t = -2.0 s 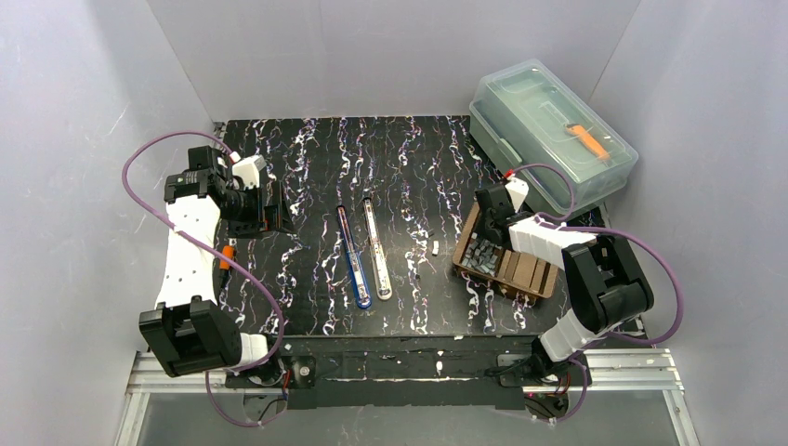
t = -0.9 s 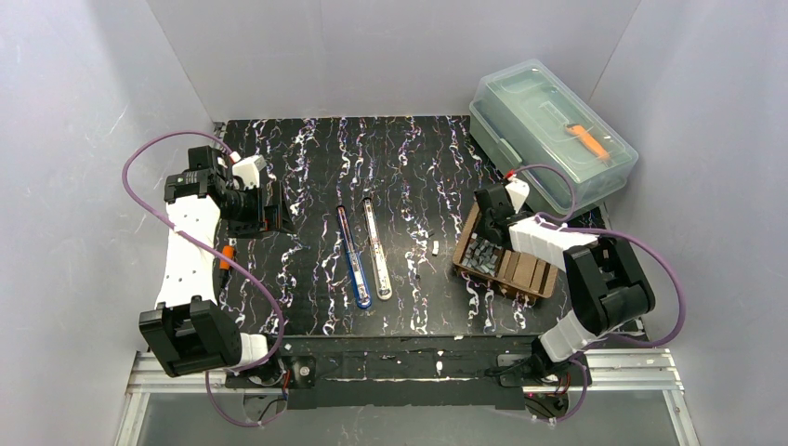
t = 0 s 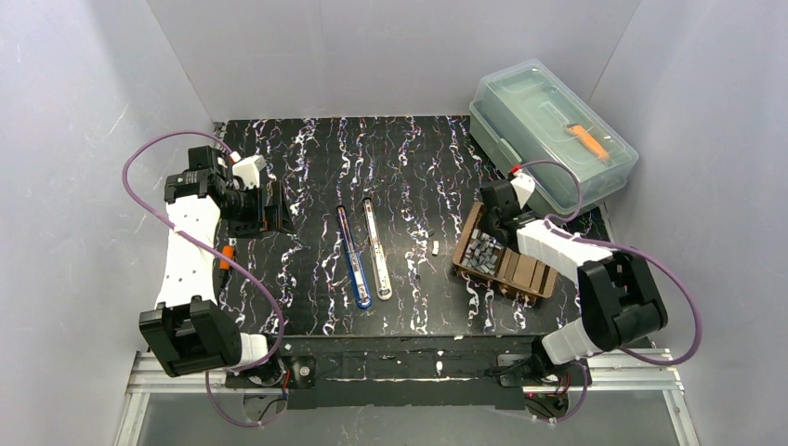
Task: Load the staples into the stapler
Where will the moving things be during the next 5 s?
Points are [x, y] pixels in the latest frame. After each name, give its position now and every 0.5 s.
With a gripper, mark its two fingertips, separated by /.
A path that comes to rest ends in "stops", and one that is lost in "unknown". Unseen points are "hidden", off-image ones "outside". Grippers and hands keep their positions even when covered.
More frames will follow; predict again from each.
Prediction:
right gripper: [485, 239]/[494, 243] [454, 248]/[459, 255] [426, 267]/[431, 275] [415, 290]/[422, 295] [411, 295]/[418, 299] [407, 297]/[415, 301] [406, 296]/[413, 300] [404, 296]/[411, 299] [400, 295]/[406, 297] [389, 288]/[395, 291] [378, 285]/[384, 287]

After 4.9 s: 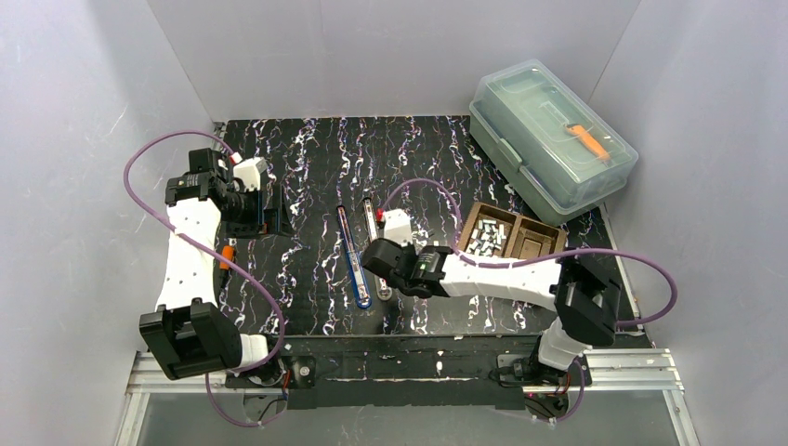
right gripper: [380, 283]/[387, 286] [368, 291]/[374, 293] [355, 298]/[361, 299] [352, 298]/[358, 299] [352, 295]/[358, 297] [352, 291]/[359, 292] [353, 286]/[359, 287] stops

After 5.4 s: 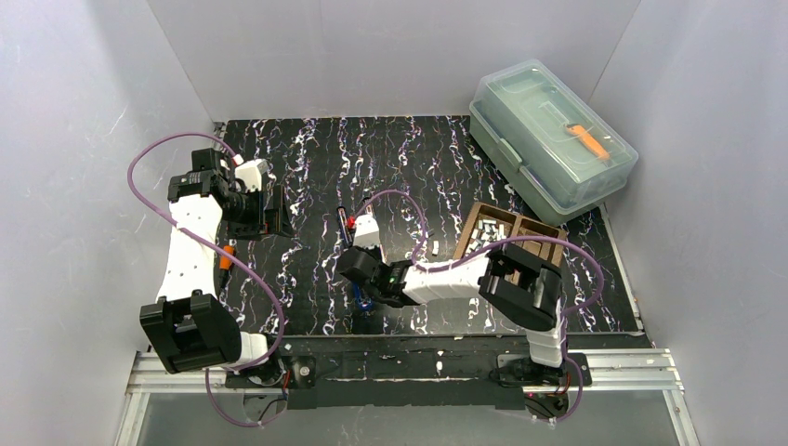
right gripper: [355, 286]/[361, 287] [356, 294]/[362, 295] [357, 301]/[364, 302] [372, 298]/[378, 300] [397, 285]/[405, 290] [414, 295]/[421, 298] [408, 298]/[416, 301] [403, 299]/[410, 303] [401, 299]/[407, 302] stops

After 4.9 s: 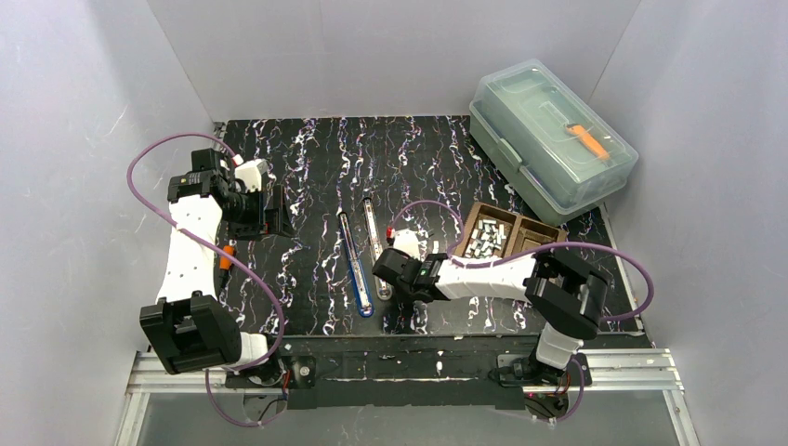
right gripper: [398, 297]/[404, 299] [394, 292]/[400, 295] [373, 283]/[379, 285] [361, 292]/[367, 294] [354, 302]/[360, 304] stops

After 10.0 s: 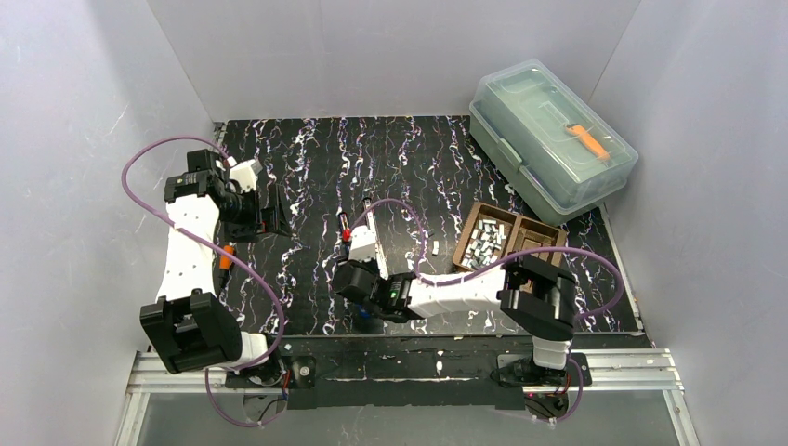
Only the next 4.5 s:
right gripper: [356, 304]/[362, 306] [352, 309]/[358, 310] [352, 309]/[358, 310] [351, 308]/[357, 310] [351, 307]/[357, 308] [352, 304]/[358, 305] [354, 296]/[360, 297] [370, 298]/[376, 300] [387, 302]/[394, 306] [395, 304]/[403, 308]

